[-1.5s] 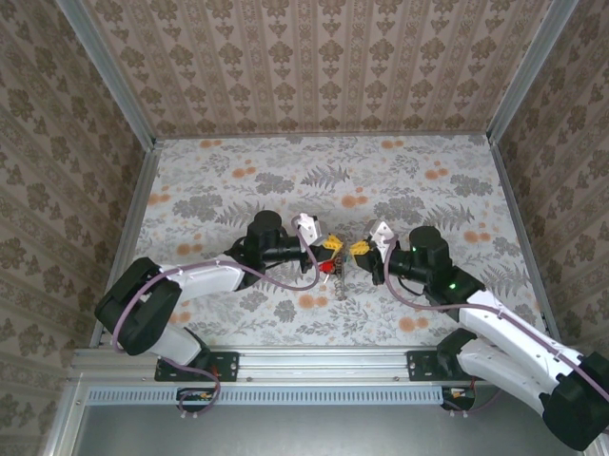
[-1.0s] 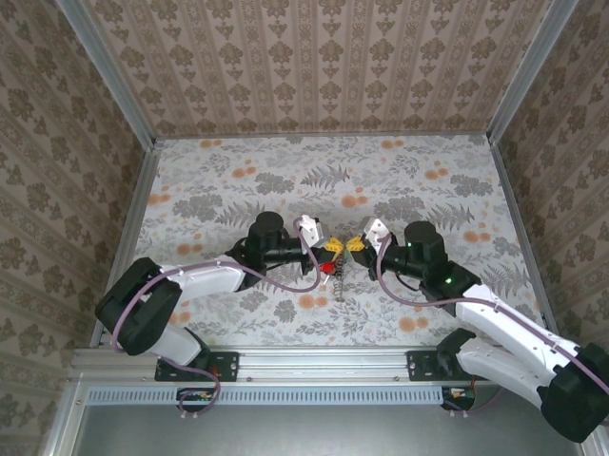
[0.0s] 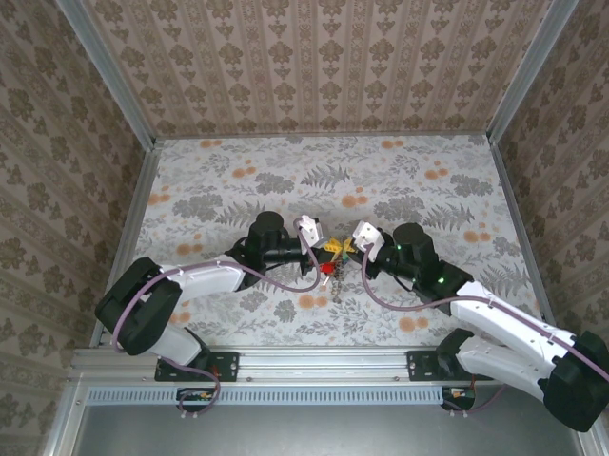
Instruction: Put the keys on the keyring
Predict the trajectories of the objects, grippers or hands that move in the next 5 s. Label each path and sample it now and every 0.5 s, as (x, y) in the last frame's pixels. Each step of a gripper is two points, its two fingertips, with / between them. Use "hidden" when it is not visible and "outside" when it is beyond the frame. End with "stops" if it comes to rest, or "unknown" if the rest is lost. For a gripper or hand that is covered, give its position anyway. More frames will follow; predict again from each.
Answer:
robot's left gripper: (341, 249)/(341, 249) (342, 248)/(342, 248) (343, 249)/(343, 249) (343, 250)/(343, 250) (343, 251)/(343, 251) (343, 251)/(343, 251) (343, 251)/(343, 251) (342, 250)/(343, 252) (342, 246)/(342, 255) (343, 249)/(343, 258) (346, 255)/(346, 260)
robot's right gripper: (346, 243)/(346, 243) (351, 244)/(351, 243) (353, 245)/(357, 240) (357, 249)/(364, 240) (345, 250)/(350, 240) (347, 251)/(350, 242) (347, 251)/(349, 246) (348, 250)/(348, 249) stops

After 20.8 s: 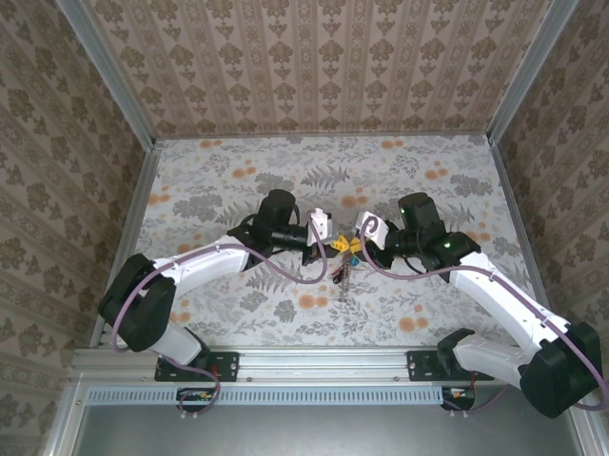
large metal keyring: (344, 274) (347, 269) (347, 268) (347, 271) (350, 272) (353, 271) stops
red key: (338, 274) (338, 268) (340, 265) (342, 268) (341, 272) (340, 272) (340, 266) stops
green key: (354, 259) (351, 254) (351, 252) (353, 253) (353, 254) (353, 253) (352, 249) stops
blue key: (353, 261) (351, 256) (351, 254) (352, 257) (352, 258) (353, 256) hidden hidden (351, 249) (352, 248) hidden
robot's left gripper: (348, 248)/(348, 248) (347, 239)/(347, 239) (347, 239)/(347, 244) (347, 241)/(347, 246) (350, 242)/(350, 245) (349, 243)/(349, 243) (349, 239)/(349, 239) stops
robot's right gripper: (351, 248)/(353, 243) (349, 241)/(349, 240) (352, 241)/(352, 240) (353, 244)/(353, 243) (353, 245)/(353, 244) (353, 245)/(353, 244) (351, 245)/(354, 239) (359, 244)/(365, 231) (355, 239)/(355, 238) (357, 247)/(360, 240) (356, 244)/(361, 232)

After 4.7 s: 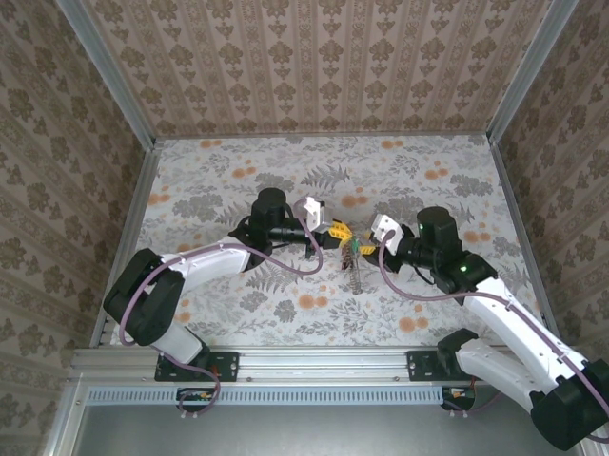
large metal keyring: (353, 266) (352, 267) (345, 267) (338, 268) (338, 268) (339, 267) (340, 266) (343, 266) stops
red key: (345, 261) (342, 265) (334, 266) (334, 266) (336, 266) (339, 265) stops
robot's right gripper: (360, 247)/(366, 235) (355, 240)/(357, 235) (352, 242)/(353, 240) (348, 244)/(350, 240) (355, 249)/(361, 236) (352, 244)/(355, 235) (349, 240)/(350, 237) (351, 237)/(351, 236) stops

